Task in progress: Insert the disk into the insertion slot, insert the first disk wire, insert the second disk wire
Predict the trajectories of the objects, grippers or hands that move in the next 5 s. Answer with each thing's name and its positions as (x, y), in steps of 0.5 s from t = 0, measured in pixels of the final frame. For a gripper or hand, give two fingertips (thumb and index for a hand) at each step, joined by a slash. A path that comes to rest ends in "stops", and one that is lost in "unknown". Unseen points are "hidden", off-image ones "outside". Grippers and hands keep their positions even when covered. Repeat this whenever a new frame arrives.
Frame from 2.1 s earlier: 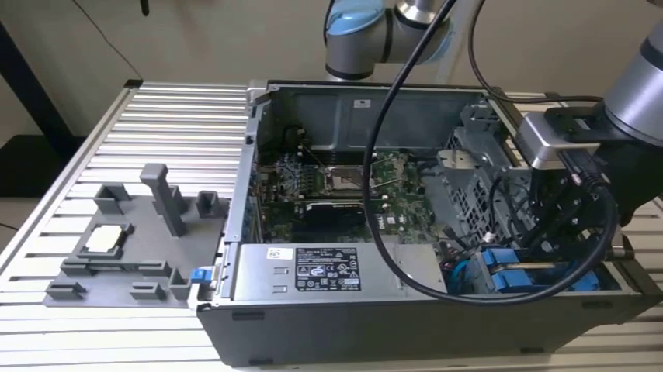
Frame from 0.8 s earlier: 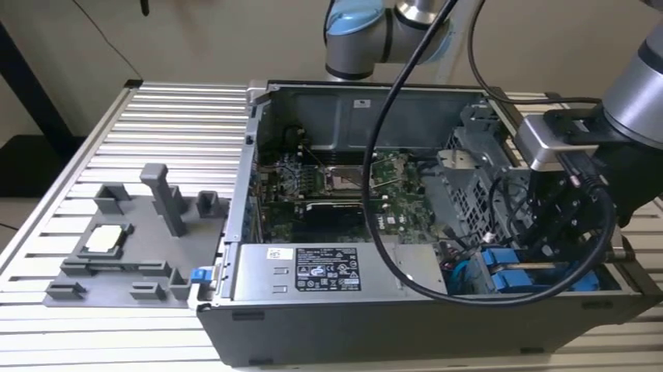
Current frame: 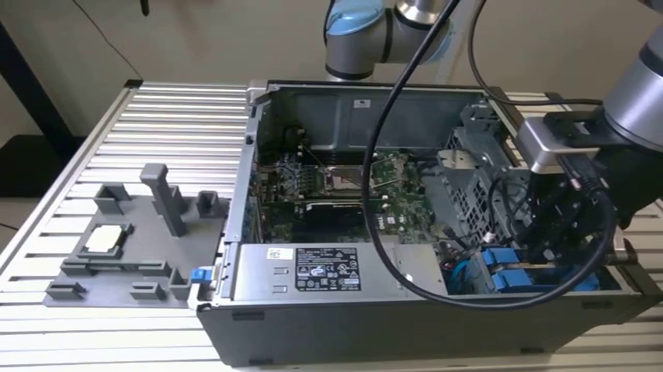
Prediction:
gripper: (530, 241)/(538, 258) (532, 239)/(541, 256) (532, 239)/(542, 256) (535, 235)/(545, 253) (542, 228)/(552, 245) (546, 223)/(556, 240) (546, 223)/(556, 240) (545, 222)/(556, 240) (546, 222)/(556, 240) (555, 211)/(566, 229) (555, 210)/(566, 228)

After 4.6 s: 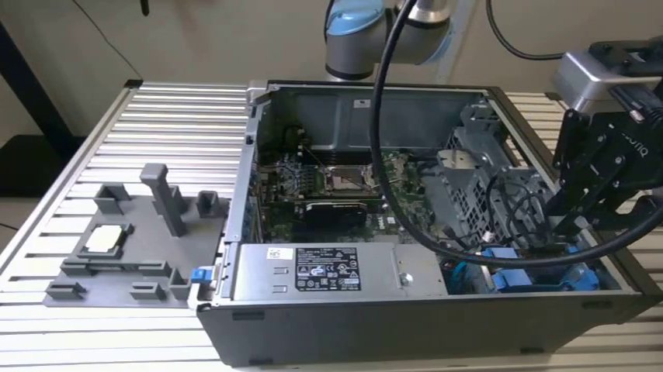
hard disk in blue caddy: (528, 263) (528, 263) (528, 263) (528, 263) (528, 262) (528, 259) (556, 242) (568, 231) (573, 224) (589, 213) (599, 201)
human hand: outside outside (573, 295)/(555, 242) (557, 248)/(535, 207) (547, 207)/(522, 182) (542, 169)/(513, 162) (543, 208)/(516, 184) (543, 219)/(516, 189) (544, 211)/(520, 181) (559, 195)/(538, 165) (573, 177)/(549, 147)
gripper: (555, 211)/(566, 229) (556, 209)/(567, 227) (565, 181)/(578, 199) (576, 147)/(592, 165) (577, 145)/(593, 163) (584, 153)/(585, 154) (584, 153)/(585, 154) (584, 153)/(585, 154) (584, 153)/(585, 154) (581, 150)/(588, 158) (574, 141)/(597, 166)

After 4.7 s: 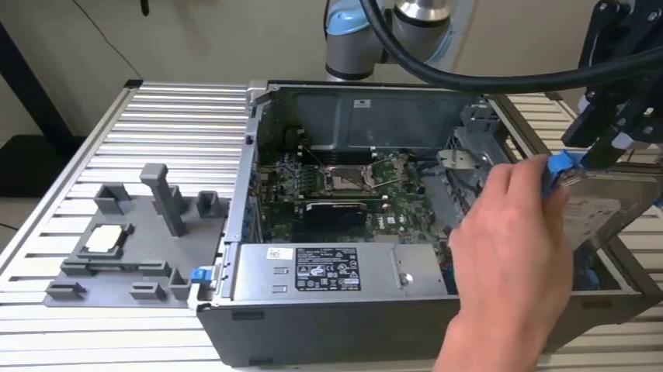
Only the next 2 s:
hard disk in blue caddy: (596, 209) (601, 196) (606, 183) (611, 170) (616, 157)
human hand: (566, 189)/(545, 158) (577, 169)/(552, 139) (589, 148)/(559, 120) (601, 128)/(566, 102) (612, 107)/(573, 83)

